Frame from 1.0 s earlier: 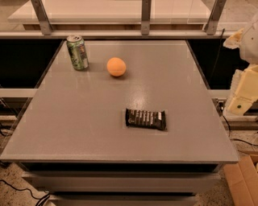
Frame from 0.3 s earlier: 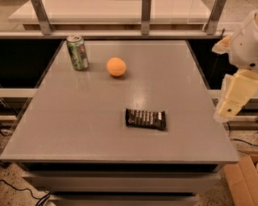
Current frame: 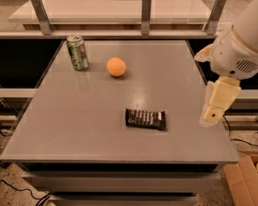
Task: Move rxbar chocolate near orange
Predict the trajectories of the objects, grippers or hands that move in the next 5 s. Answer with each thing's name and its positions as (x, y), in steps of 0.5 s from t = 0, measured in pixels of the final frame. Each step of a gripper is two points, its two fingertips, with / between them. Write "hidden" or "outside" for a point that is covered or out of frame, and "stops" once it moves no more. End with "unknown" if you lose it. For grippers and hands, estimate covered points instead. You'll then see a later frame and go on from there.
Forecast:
black rxbar chocolate bar: (146, 120) (146, 120) (146, 120) (146, 120) (146, 120) (146, 120) (146, 120) (146, 119) (147, 117) (149, 104) (149, 96)
cream robot gripper: (204, 124)/(196, 59) (186, 132)/(174, 71) (169, 139)/(157, 82) (161, 139)/(149, 86) (155, 139)/(145, 89) (151, 139)/(142, 92) (149, 138)/(139, 99) (146, 129)/(138, 105) (146, 126)/(139, 105) (149, 113)/(142, 93) (149, 105)/(142, 84)

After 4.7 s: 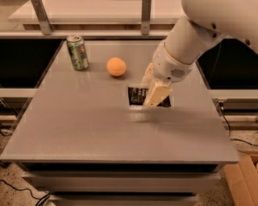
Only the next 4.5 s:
black rxbar chocolate bar: (149, 97) (149, 96) (144, 91) (139, 84) (139, 78) (139, 75) (141, 74) (142, 72) (141, 74) (141, 77)
cream robot gripper: (149, 105)/(142, 85) (148, 105)/(142, 84) (144, 98)/(137, 80) (139, 90)/(132, 75) (139, 85)/(132, 70) (139, 81)/(133, 67) (140, 80)/(135, 66) (141, 78)/(135, 65) (144, 81)/(136, 55) (146, 85)/(137, 46)

